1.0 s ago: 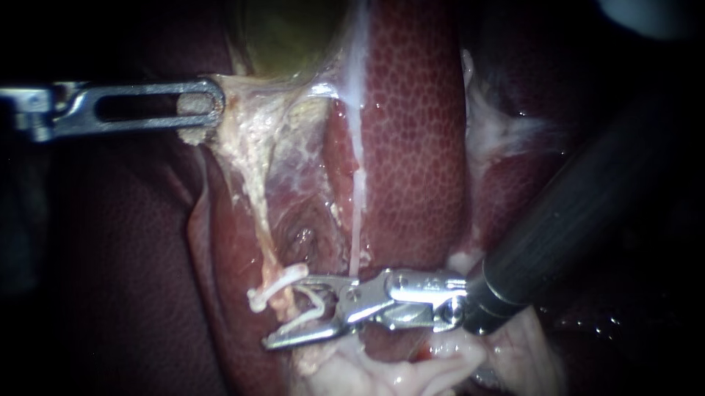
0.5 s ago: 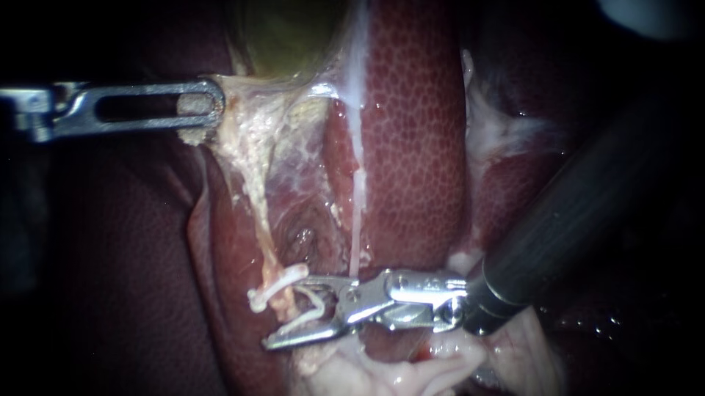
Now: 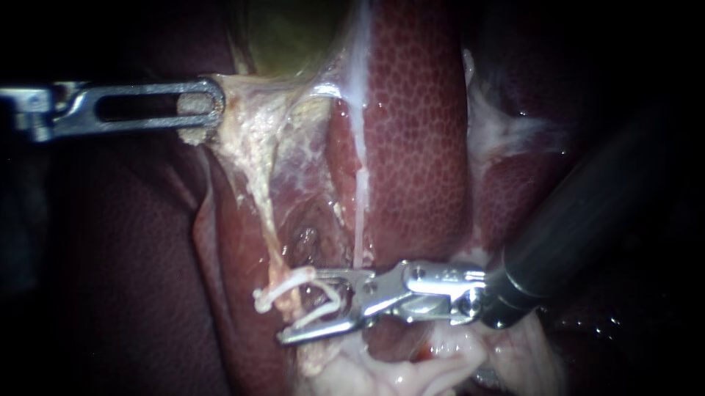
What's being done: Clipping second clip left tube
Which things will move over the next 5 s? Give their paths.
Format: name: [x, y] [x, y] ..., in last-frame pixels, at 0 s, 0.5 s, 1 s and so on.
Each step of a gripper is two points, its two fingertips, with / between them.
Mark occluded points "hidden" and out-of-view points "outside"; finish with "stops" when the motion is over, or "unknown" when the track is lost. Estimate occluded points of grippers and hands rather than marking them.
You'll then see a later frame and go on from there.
white surgical clip: [312, 304] [344, 275] [330, 272] [316, 270] [296, 284] [276, 298] [268, 303] [268, 300] [270, 295] [268, 291] [268, 288]
white surgical clip: [283, 288] [284, 287] [284, 287] [284, 287] [276, 291] [269, 294] [266, 296] [266, 296] stops
right gripper: [279, 275]/[280, 340] [307, 249]/[314, 316] [295, 244]/[299, 312] [283, 239]/[284, 309] [263, 253]/[264, 321] [243, 267]/[245, 334] [233, 273]/[237, 339] [232, 274]/[236, 334] [231, 279]/[233, 323] [229, 283]/[230, 307] [228, 285]/[228, 297]

